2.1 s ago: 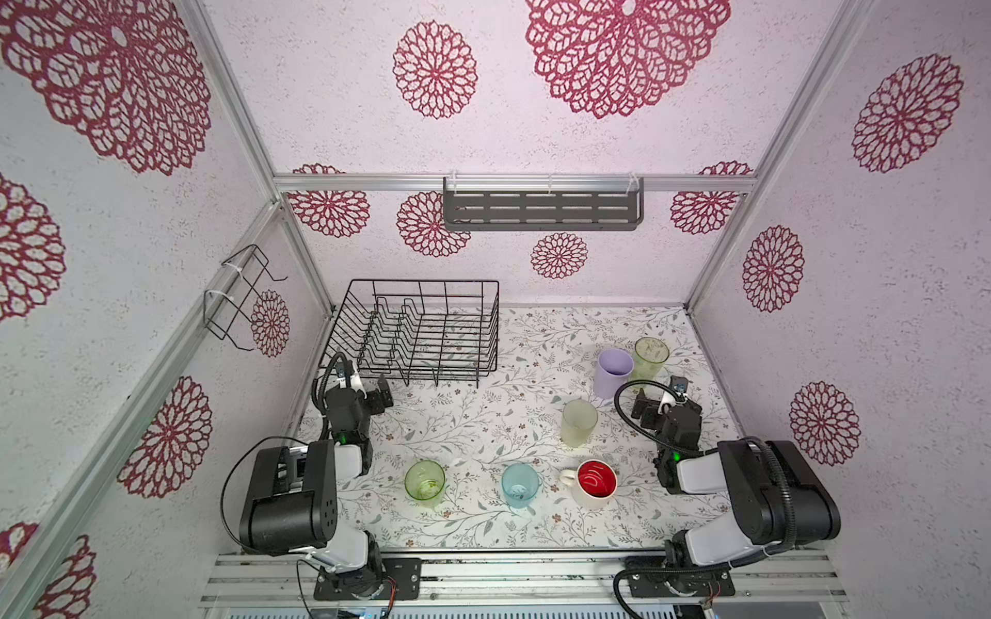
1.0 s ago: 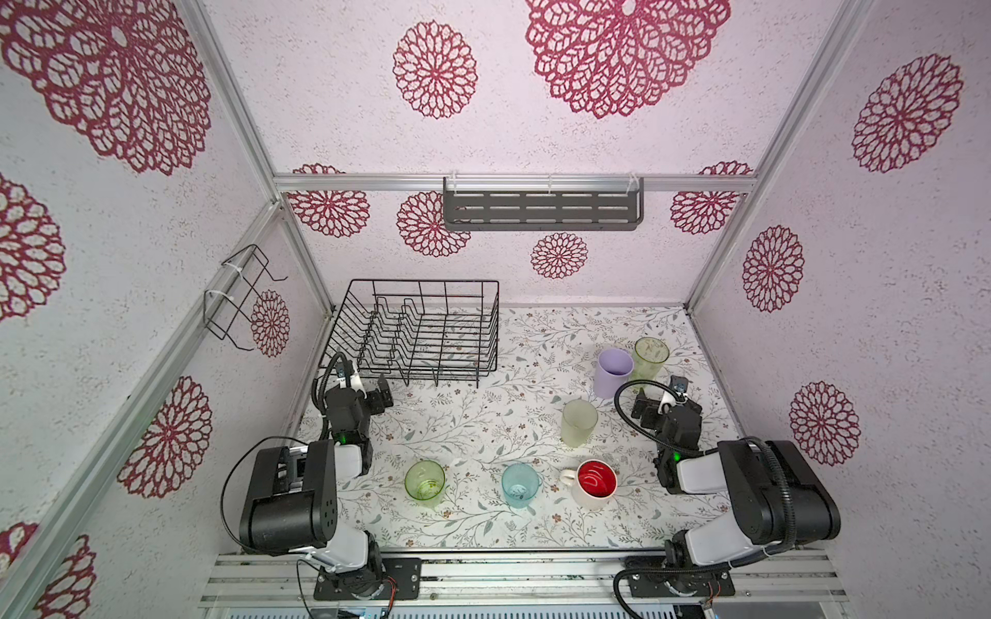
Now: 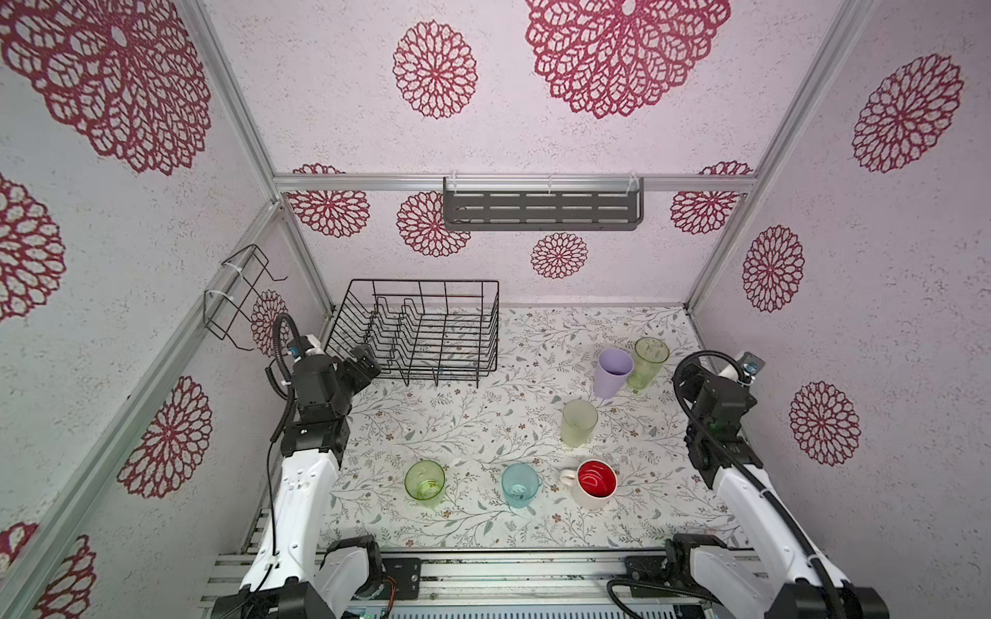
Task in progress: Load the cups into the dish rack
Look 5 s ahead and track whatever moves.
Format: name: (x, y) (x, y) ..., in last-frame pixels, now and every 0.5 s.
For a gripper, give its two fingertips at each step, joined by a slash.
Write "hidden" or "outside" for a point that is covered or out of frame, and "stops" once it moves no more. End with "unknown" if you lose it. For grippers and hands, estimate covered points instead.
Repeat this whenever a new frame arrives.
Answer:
black wire dish rack: (415, 331) (415, 331) (415, 331) (418, 332) (429, 336) (459, 344) (476, 346) (492, 351) stops
robot's left gripper: (333, 372)/(366, 348) (354, 395)/(384, 369) (360, 413)/(397, 391) (357, 422)/(396, 400) (361, 422)/(399, 400) (356, 411)/(394, 388) (358, 418)/(396, 395) (376, 431)/(413, 409) (372, 470)/(411, 444) (371, 483)/(409, 452) (375, 484)/(411, 453)
robot's right gripper: (694, 359)/(734, 384) (577, 333)/(612, 338) (498, 350)/(523, 350) (493, 351)/(503, 352) (509, 358)/(512, 358) (547, 359)/(550, 359) (563, 365)/(566, 365) (580, 374)/(587, 374) (581, 365)/(596, 364) (573, 343)/(589, 342) (579, 339)/(585, 339)

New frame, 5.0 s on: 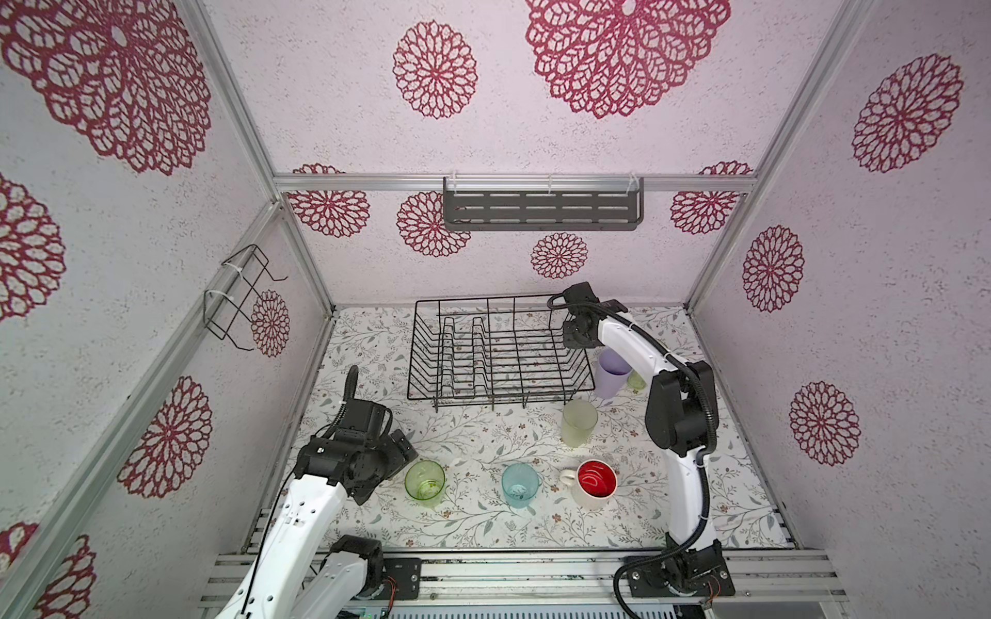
purple cup: (612, 371) (612, 371) (612, 371) (612, 371) (613, 371) (616, 371) hidden (585, 337) (527, 361) (515, 367) (509, 364)
robot's left gripper: (375, 484)/(411, 453) (385, 491)/(418, 459) (386, 477)/(420, 447) (379, 451)/(415, 423) (380, 443)/(417, 417) (387, 430)/(422, 405) (397, 427)/(431, 402) (454, 372)/(472, 355) (490, 366)/(501, 361) (498, 365)/(503, 362) (501, 365)/(508, 359)
robot's right gripper: (579, 339)/(585, 339) (580, 338)/(595, 338) (603, 335)/(622, 338) (596, 365)/(613, 367) (604, 368)/(611, 369) (606, 372)/(611, 372) (609, 359)/(611, 359) (588, 348)/(590, 347) (545, 376)/(545, 374) (537, 387)/(536, 384) (528, 378)/(528, 376)

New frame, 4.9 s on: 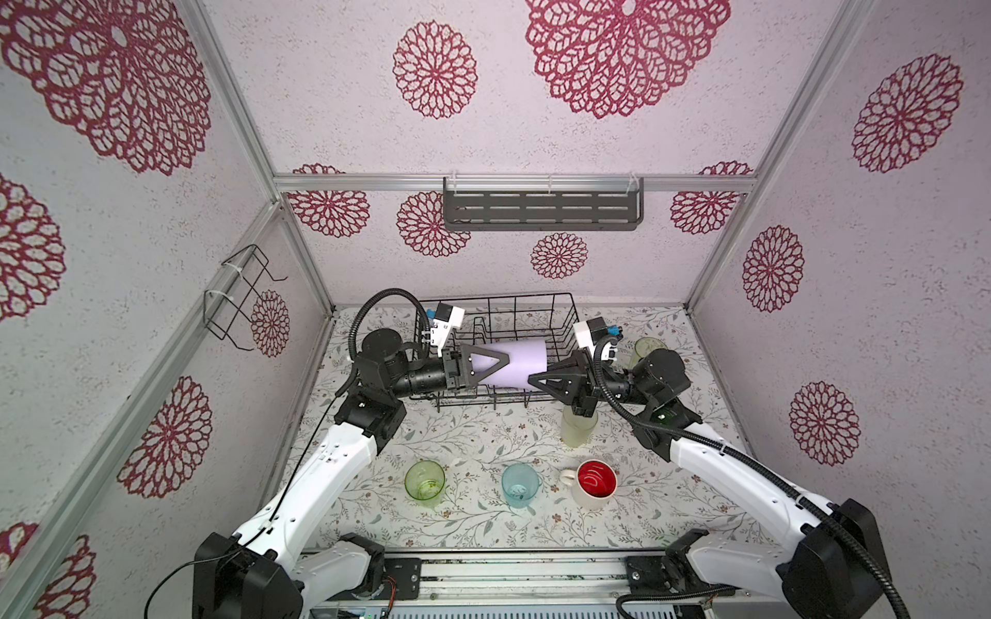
purple cup: (509, 364) (508, 364) (509, 365) (496, 358) (491, 350) (500, 354) (512, 372) stops
robot's left gripper: (501, 366)/(508, 359) (503, 367)/(509, 360) (501, 375)/(508, 366) (480, 369)/(495, 358) (464, 355)/(489, 344) (481, 349)/(509, 344) (497, 369)/(525, 371) (490, 377)/(520, 383) (494, 372)/(525, 377) (499, 364)/(528, 368) (491, 357)/(525, 359)
robot's right gripper: (529, 378)/(528, 376) (525, 379)/(525, 377) (523, 377)/(523, 368) (539, 355)/(552, 341) (576, 344)/(598, 346) (583, 350)/(607, 352) (591, 355)/(616, 356) stops

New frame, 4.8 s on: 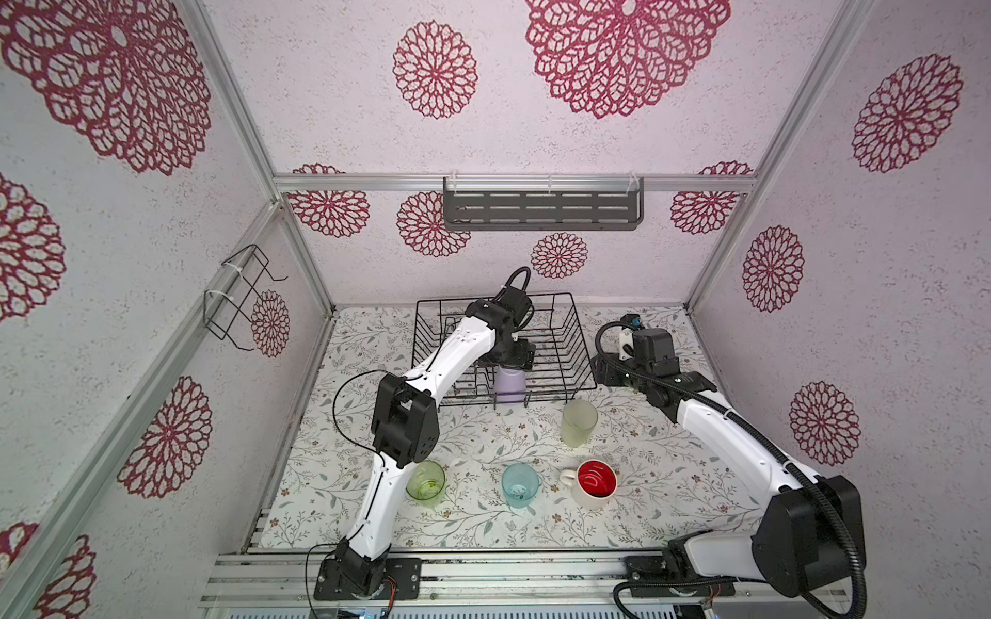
green translucent cup: (424, 481) (424, 481) (424, 481) (424, 481) (444, 461) (486, 421) (517, 406) (525, 410) (529, 409) (535, 406) (540, 405)
robot's left gripper: (495, 363)/(527, 366) (468, 342)/(507, 343) (423, 446)/(461, 442) (434, 485)/(458, 485) (463, 472)/(465, 472) (496, 411)/(498, 411) (517, 399)/(518, 399) (519, 410)/(520, 410) (517, 410)/(517, 410) (527, 406)/(528, 406) (532, 405)/(532, 405)
robot's right gripper: (593, 362)/(618, 362) (585, 359)/(611, 360) (578, 353)/(604, 352) (590, 338)/(617, 336) (594, 336)/(622, 335) (559, 359)/(588, 350) (532, 441)/(541, 391) (529, 439)/(534, 397) (528, 439)/(533, 391) (525, 427)/(533, 376) (523, 428)/(530, 378)

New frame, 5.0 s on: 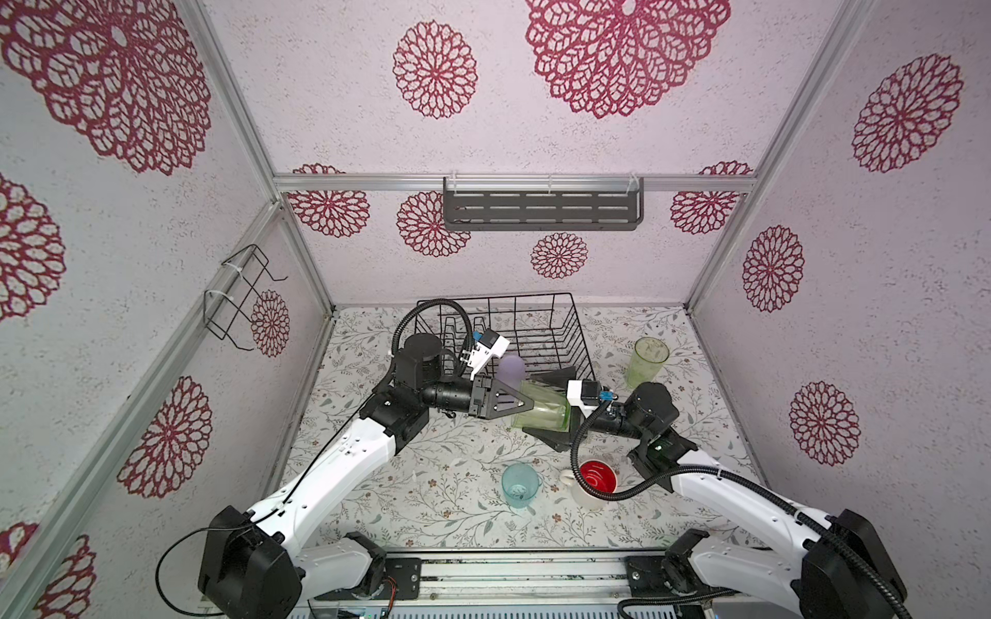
green translucent cup: (540, 405) (544, 404) (547, 402) (548, 401) (548, 401) (551, 379) (554, 352) (557, 343) (561, 361) (562, 370) (562, 373)
robot's left gripper: (532, 405)/(532, 405) (536, 401)/(536, 401) (538, 399)/(539, 399) (539, 397)/(540, 397) (540, 395)/(541, 394) (520, 379)/(523, 377) (461, 377)/(480, 368) (440, 397)/(465, 387) (435, 404)/(461, 393) stops
robot's right gripper: (523, 428)/(530, 378) (525, 427)/(534, 381) (527, 426)/(536, 379) (527, 424)/(538, 377) (528, 421)/(537, 379) (524, 413)/(535, 376) (530, 359)/(551, 337) (544, 359)/(567, 344) (548, 381)/(569, 366) stops

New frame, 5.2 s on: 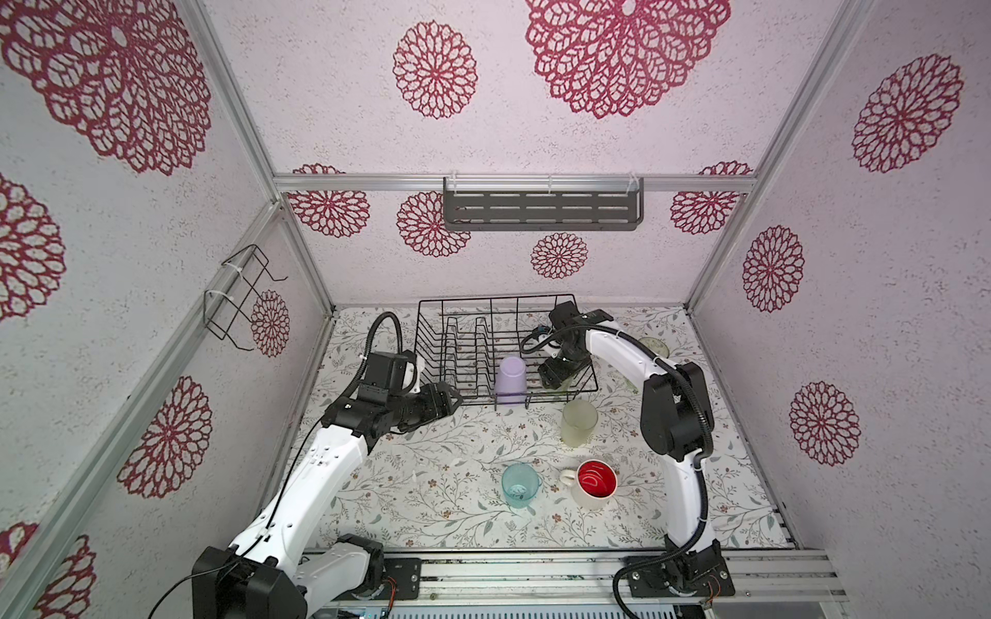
blue translucent cup: (520, 484) (520, 484) (520, 484) (520, 484) (520, 484) (520, 484) (520, 484) (520, 485) (518, 487) (518, 451) (506, 418)
robot's left gripper: (436, 411)/(462, 399) (439, 415)/(465, 405) (438, 416)/(464, 406) (438, 417)/(464, 406) (440, 418)/(466, 408) (470, 440)/(497, 438) (493, 468)/(521, 475) (494, 486)/(515, 492) (503, 485)/(507, 486) (505, 456)/(507, 456) (493, 419)/(494, 419)
robot's right gripper: (547, 385)/(568, 369) (550, 383)/(574, 366) (551, 383)/(572, 368) (553, 385)/(573, 370) (555, 383)/(579, 367) (556, 369)/(586, 348) (581, 344)/(621, 332) (600, 338)/(644, 333) (605, 335)/(649, 333) (599, 343)/(641, 338) (554, 381)/(579, 351)

